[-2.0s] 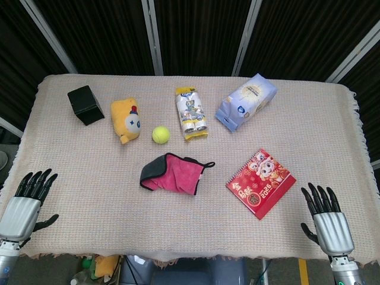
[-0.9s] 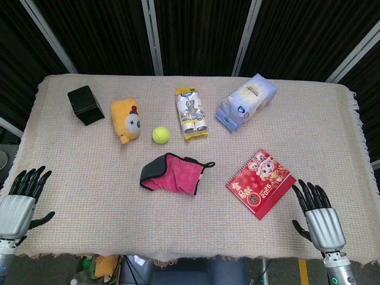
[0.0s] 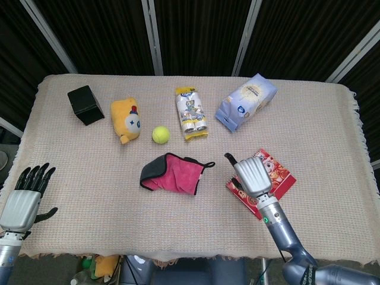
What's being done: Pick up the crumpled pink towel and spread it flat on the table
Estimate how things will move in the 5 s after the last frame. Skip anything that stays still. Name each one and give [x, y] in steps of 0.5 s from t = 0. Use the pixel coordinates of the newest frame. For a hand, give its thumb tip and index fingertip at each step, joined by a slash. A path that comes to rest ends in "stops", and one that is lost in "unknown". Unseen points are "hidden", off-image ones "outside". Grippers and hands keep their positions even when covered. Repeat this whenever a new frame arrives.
pink and grey towel: [174, 174] [174, 174] [174, 174] [174, 174] [173, 174] [173, 175] [174, 172] [176, 168] stops
left robot hand: [57, 208]/[55, 168] [59, 208]/[58, 167] [60, 208]/[59, 168] [60, 208]/[60, 168] [61, 209]/[60, 169] [62, 209]/[62, 169] [64, 209]/[64, 169] [69, 206]/[68, 165] [83, 192]/[79, 150] [103, 181]/[103, 145] [121, 179]/[137, 157]
right robot hand: [232, 179]/[226, 155] [212, 173]/[207, 155] [211, 172]/[207, 157] [210, 171]/[206, 158] [207, 171]/[204, 160] [206, 171]/[204, 162] [204, 165]/[201, 155] [201, 156]/[197, 144] [198, 150]/[194, 137] stops

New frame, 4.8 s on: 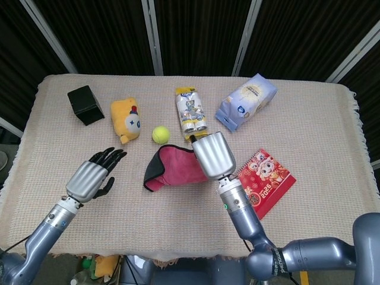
left robot hand: [113, 178]/[126, 153] [133, 181]/[153, 162] [146, 181]/[165, 165] [146, 173]/[161, 162] [127, 164]/[139, 147] [122, 164]/[133, 136] [137, 157]/[140, 131] [148, 151]/[151, 132] [159, 152]/[162, 134] [168, 150]/[172, 135] [171, 152]/[176, 140]
right robot hand: [197, 152]/[192, 139] [199, 153]/[197, 140] [202, 153]/[199, 140] [205, 151]/[203, 139] [210, 150]/[208, 138] [209, 152]/[207, 139] [203, 157]/[200, 146] [196, 165]/[193, 155] [191, 168]/[189, 159] stops

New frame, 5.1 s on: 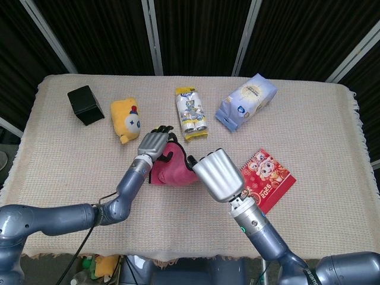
pink and grey towel: [172, 166] [175, 170] [176, 169] [182, 158] [189, 147] [197, 133] [200, 130] [203, 130] [204, 136] [206, 144] [208, 154]
left robot hand: [172, 153]/[176, 141] [169, 152]/[170, 146] [166, 150]/[167, 144] [161, 139]/[162, 133] [162, 129]/[163, 123] [165, 119]/[167, 113] [168, 116]/[169, 110] [164, 119]/[165, 113] [164, 124]/[166, 118] [166, 134]/[168, 129] [166, 148]/[167, 143]
right robot hand: [192, 168]/[190, 159] [194, 167]/[192, 159] [198, 167]/[195, 158] [219, 155]/[217, 144] [234, 143]/[232, 133] [241, 128]/[240, 118] [246, 117]/[247, 107] [258, 116]/[259, 107] [263, 120]/[264, 110] [264, 129]/[265, 120] [266, 142]/[267, 134]

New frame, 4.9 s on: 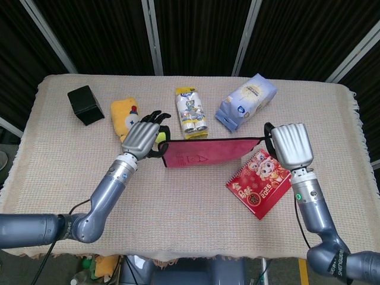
pink and grey towel: [208, 151] [208, 163] [207, 168] [207, 172] [207, 176] [207, 180] [209, 184] [210, 186] stops
left robot hand: [166, 144]/[168, 140] [163, 163]/[165, 158] [164, 176]/[166, 172] [166, 189]/[168, 184] [170, 199]/[172, 194] [171, 207]/[174, 203] [171, 220]/[178, 206] [168, 229]/[181, 201] [164, 230]/[182, 202] [166, 229]/[183, 215] [172, 232]/[186, 221]
right robot hand: [266, 138]/[267, 129] [268, 158]/[268, 150] [262, 173]/[262, 166] [263, 184]/[262, 177] [262, 192]/[260, 185] [262, 198]/[261, 190] [268, 202]/[265, 189] [274, 201]/[268, 178] [281, 195]/[273, 165] [286, 187]/[280, 157] [289, 186]/[285, 156]

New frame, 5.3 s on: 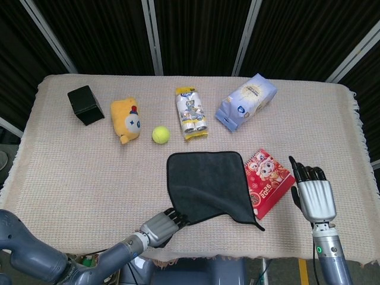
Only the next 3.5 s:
left robot hand: [175, 233]/[189, 223] [177, 232]/[190, 221] [179, 233]/[190, 225] [173, 236]/[184, 228] [168, 240]/[181, 231] [164, 244]/[180, 231] [149, 241]/[171, 211] [138, 224]/[156, 185]
right robot hand: [293, 187]/[290, 157] [294, 188]/[291, 158] [293, 188]/[290, 158] [293, 189]/[289, 159] [291, 189]/[288, 159] [293, 190]/[290, 159] [293, 192]/[290, 161] [293, 195]/[290, 164]

